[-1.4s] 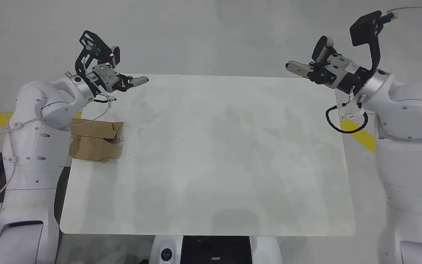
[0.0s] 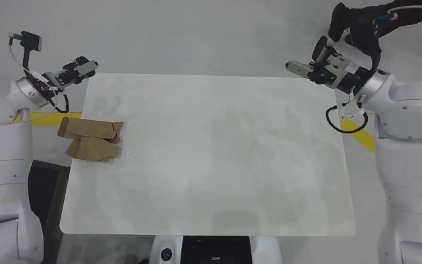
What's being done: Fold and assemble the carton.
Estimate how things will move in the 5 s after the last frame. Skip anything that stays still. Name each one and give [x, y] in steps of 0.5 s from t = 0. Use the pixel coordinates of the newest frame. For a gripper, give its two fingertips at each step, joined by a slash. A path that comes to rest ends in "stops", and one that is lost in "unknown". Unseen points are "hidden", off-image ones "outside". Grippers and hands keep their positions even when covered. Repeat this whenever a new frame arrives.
brown cardboard carton: [91, 139] [91, 139] [91, 139] [91, 137] [90, 128] [90, 119] [117, 116] [151, 113] [174, 121] [184, 128] [190, 133]
robot's left gripper: [91, 64]/[95, 64] [52, 82]/[52, 69] [39, 117]/[44, 95] [57, 136]/[68, 114] [66, 132]/[72, 116] [60, 100]/[60, 100] [67, 58]/[67, 58] [136, 60]/[136, 60] [176, 85]/[176, 85] [190, 91]/[190, 91] [196, 96]/[196, 96]
robot's right gripper: [287, 67]/[313, 43] [287, 67]/[313, 43] [287, 67]/[313, 43] [287, 67]/[313, 43] [287, 67]/[313, 43] [287, 67]/[313, 43] [287, 67]/[313, 43] [287, 67]/[313, 43] [286, 67]/[313, 43] [255, 92]/[270, 67] [229, 116]/[236, 89]

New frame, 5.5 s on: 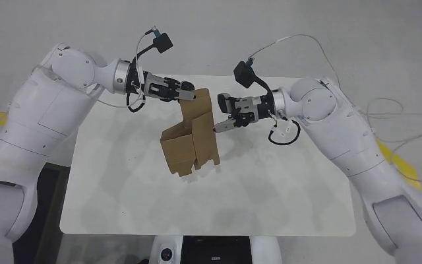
brown cardboard carton: [192, 135] [194, 135] [196, 135] [205, 125] [214, 114] [221, 103] [218, 98] [216, 97] [214, 109] [213, 129] [215, 143]
robot's left gripper: [196, 97]/[196, 97] [196, 94]/[196, 94] [198, 95]/[198, 95] [199, 88]/[198, 92] [175, 83]/[172, 88] [189, 106]/[189, 117] [197, 119]/[194, 122] [199, 117]/[199, 117] [191, 115]/[191, 115] [192, 143]/[192, 142] [193, 152]/[193, 152]
robot's right gripper: [216, 131]/[215, 104] [214, 138]/[208, 111] [204, 131]/[203, 124] [207, 124]/[207, 124] [225, 102]/[225, 102] [233, 92]/[233, 92] [225, 91]/[225, 91] [228, 89]/[228, 89] [244, 98]/[242, 93] [252, 117]/[246, 115] [243, 128]/[237, 125]

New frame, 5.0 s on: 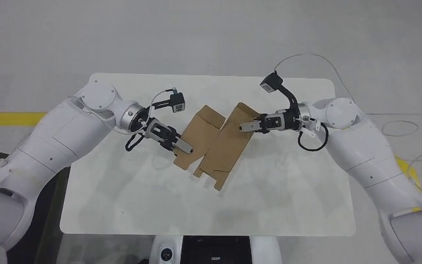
brown cardboard carton: [215, 143] [214, 140] [219, 131] [215, 114] [213, 103] stops
robot's left gripper: [193, 152]/[193, 152] [190, 149]/[190, 149] [184, 130]/[181, 121] [182, 114]/[179, 98] [179, 112]/[172, 89] [178, 107]/[168, 81] [181, 108]/[178, 83] [184, 108]/[185, 91] [183, 110]/[186, 95] [186, 106]/[187, 101] [183, 107]/[184, 101]
robot's right gripper: [243, 128]/[237, 125] [234, 132]/[234, 132] [238, 123]/[238, 123] [234, 106]/[234, 106] [230, 101]/[230, 101] [229, 102]/[229, 102] stops

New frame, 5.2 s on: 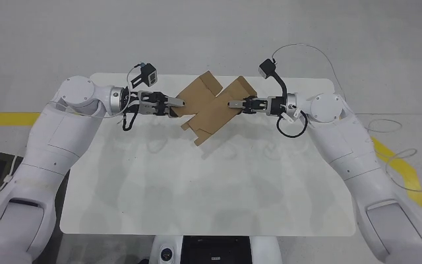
brown cardboard carton: [212, 106] [212, 105] [213, 104] [209, 104] [196, 114] [201, 127] [204, 129] [206, 130] stops
robot's left gripper: [184, 109]/[185, 102] [185, 108]/[186, 106] [186, 112]/[187, 109] [185, 107]/[185, 107] [184, 116]/[184, 116] [187, 132]/[187, 132] [186, 136]/[186, 136] stops
robot's right gripper: [228, 104]/[228, 104] [228, 103]/[228, 103] [228, 103]/[228, 103] [229, 100]/[230, 101] [259, 100]/[260, 91] [225, 118]/[222, 108] [215, 121]/[215, 116] [209, 124]/[208, 120] [214, 121]/[213, 120] stops

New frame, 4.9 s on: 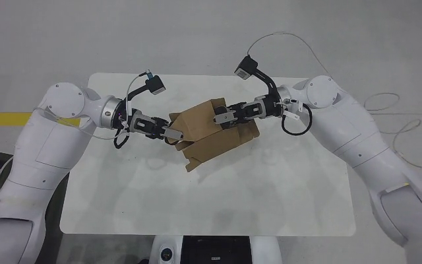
brown cardboard carton: [210, 131] [202, 133] [201, 133] [199, 134] [199, 134] [200, 134] [205, 132] [206, 133] [207, 131] [210, 128] [212, 120]
robot's right gripper: [215, 120]/[213, 120] [219, 120]/[215, 120] [215, 120]/[212, 120] [210, 118]/[211, 118] [206, 115]/[208, 115] [204, 119]/[205, 121] [211, 112]/[209, 116] [209, 118]/[208, 121] [204, 118]/[204, 120] [205, 117]/[205, 117] [208, 109]/[208, 109]

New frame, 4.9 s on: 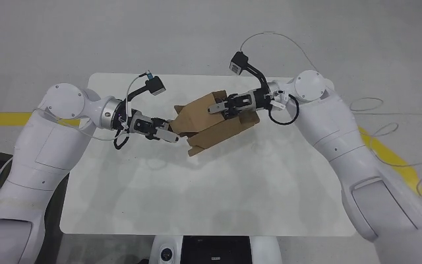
brown cardboard carton: [212, 121] [213, 118] [216, 122] [214, 124] [212, 125] [213, 126] [214, 127] [207, 138] [208, 129] [211, 117] [208, 116]
robot's left gripper: [178, 133]/[176, 139] [178, 133]/[176, 139] [180, 133]/[178, 140] [182, 127]/[176, 133] [189, 125]/[185, 131] [191, 122]/[188, 129] [183, 120]/[180, 123] [183, 119]/[180, 122] [179, 117]/[176, 120] [179, 118]/[173, 120] [175, 112]/[168, 114]
robot's right gripper: [208, 110]/[208, 111] [210, 106]/[210, 106] [213, 114]/[213, 114] [211, 116]/[211, 116] [205, 116]/[205, 116] [200, 118]/[201, 118] [216, 111]/[216, 111] [202, 131]/[202, 131] [205, 119]/[205, 119] [205, 108]/[205, 108] [204, 109]/[205, 108]

